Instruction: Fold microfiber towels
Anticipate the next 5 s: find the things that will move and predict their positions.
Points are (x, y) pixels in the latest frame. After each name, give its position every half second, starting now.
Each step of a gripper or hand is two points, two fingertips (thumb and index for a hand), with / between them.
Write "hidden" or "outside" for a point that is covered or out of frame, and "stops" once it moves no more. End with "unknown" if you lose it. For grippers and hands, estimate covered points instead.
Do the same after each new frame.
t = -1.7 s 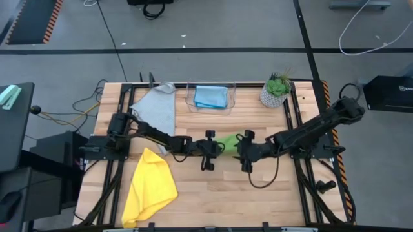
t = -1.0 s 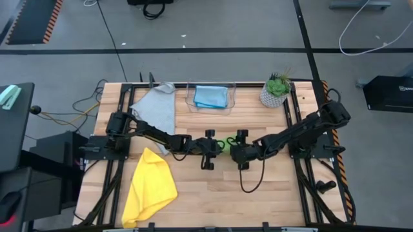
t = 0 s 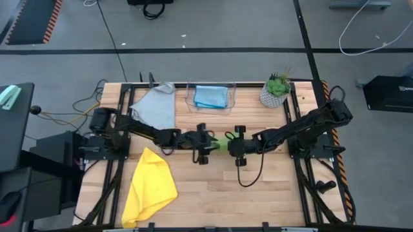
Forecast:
green microfiber towel: (223, 144) (214, 116) (211, 99) (211, 97) stops
human hand: outside outside outside outside (241, 222)/(239, 212) (238, 215)/(236, 204) (237, 220)/(237, 210) (236, 220)/(238, 210) (241, 221)/(245, 211) (246, 225)/(249, 215) (241, 224)/(246, 215)
robot's left gripper: (218, 140)/(219, 147) (195, 136)/(197, 142) (192, 138)/(193, 144) stops
robot's right gripper: (229, 145)/(229, 145) (219, 120)/(219, 119) (211, 93)/(211, 92) (211, 93)/(211, 93) (211, 96)/(211, 96) (209, 93)/(209, 87) (210, 80)/(211, 76) (209, 89)/(209, 89) (212, 83)/(212, 82) (219, 96)/(219, 95) (212, 89)/(212, 89)

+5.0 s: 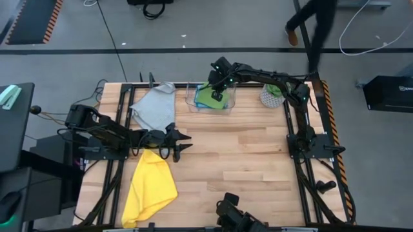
yellow microfiber towel: (148, 189) (148, 189) (148, 189) (148, 189) (148, 189) (148, 189) (148, 189) (152, 188) (169, 183) (183, 176) (195, 169)
robot's left gripper: (191, 138)/(193, 145) (192, 138)/(193, 144) (192, 141)/(192, 142) (190, 155)/(190, 155) (173, 175)/(173, 177) (171, 188)/(173, 198) (176, 191)/(178, 198) (168, 185)/(168, 185) (185, 159)/(185, 159) (211, 126)/(211, 126) (201, 149)/(201, 149)
robot's right gripper: (212, 89)/(212, 89) (210, 91)/(210, 91) (212, 97)/(212, 97) (224, 125)/(224, 124) (222, 142)/(222, 142) (224, 147)/(224, 146) (223, 146)/(223, 146) (224, 147)/(224, 147) (227, 151)/(227, 151) (241, 151)/(241, 151) (243, 155)/(243, 155)

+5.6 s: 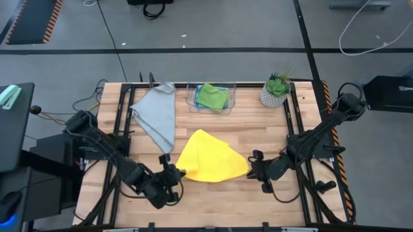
yellow microfiber towel: (210, 159) (210, 159) (210, 159) (205, 148) (210, 129) (212, 118) (211, 119) (210, 129) (209, 149) (211, 167) (213, 164)
robot's left gripper: (186, 173)/(186, 173) (185, 173)/(185, 173) (184, 170)/(184, 171) (169, 139)/(169, 139) (166, 115)/(166, 115) (166, 106)/(166, 106) (164, 103)/(164, 103) (168, 123)/(168, 123) (167, 165)/(167, 165) (167, 186)/(167, 187) (169, 165)/(169, 165)
robot's right gripper: (247, 178)/(246, 176) (249, 175)/(247, 167) (248, 172)/(247, 170) (250, 153)/(250, 152) (256, 121)/(256, 121) (260, 107)/(260, 107) (260, 107)/(260, 107) (257, 120)/(257, 120) (258, 160)/(258, 160) (254, 191)/(254, 191) (254, 177)/(254, 176)

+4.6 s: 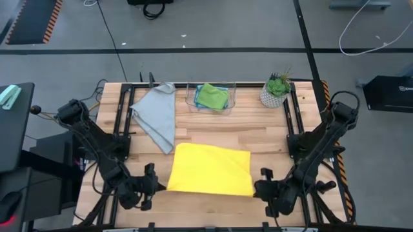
yellow microfiber towel: (211, 170) (213, 160) (214, 136) (214, 121) (214, 140) (213, 154) (213, 152) stops
robot's left gripper: (166, 189)/(166, 189) (169, 159)/(169, 159) (165, 120)/(165, 120) (166, 120)/(166, 121) (167, 160)/(167, 160) (171, 159)/(171, 160) (174, 144)/(174, 144) (173, 142)/(174, 144) (173, 139)/(176, 145) (177, 139)/(177, 141) (176, 136)/(177, 143)
robot's right gripper: (254, 196)/(254, 196) (255, 169)/(255, 169) (263, 121)/(263, 121) (263, 112)/(263, 112) (261, 158)/(261, 158) (257, 168)/(257, 168) (253, 153)/(253, 153) (251, 146)/(252, 143) (249, 147)/(252, 142) (245, 145)/(248, 140) (244, 144)/(247, 139)

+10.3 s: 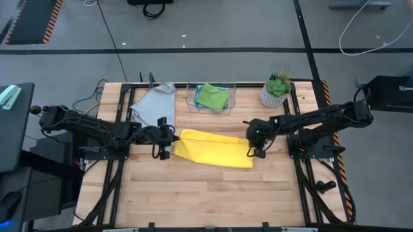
yellow microfiber towel: (214, 149) (214, 148) (215, 147) (216, 146) (221, 144) stops
robot's left gripper: (180, 139)/(180, 139) (181, 137)/(181, 137) (181, 135)/(182, 136) (182, 137)/(184, 142) (184, 138)/(184, 138) (187, 130)/(187, 131) (189, 133)/(189, 134) (192, 142)/(192, 142) (191, 146)/(191, 146) (185, 142)/(186, 143) (186, 144)/(186, 144)
robot's right gripper: (249, 147)/(249, 146) (252, 144)/(252, 143) (252, 142)/(253, 139) (245, 143)/(247, 138) (252, 146)/(252, 146) (249, 130)/(249, 130) (232, 145)/(233, 144) (219, 140)/(219, 140) (209, 139)/(209, 138) (202, 148)/(202, 147) (196, 146)/(196, 146)

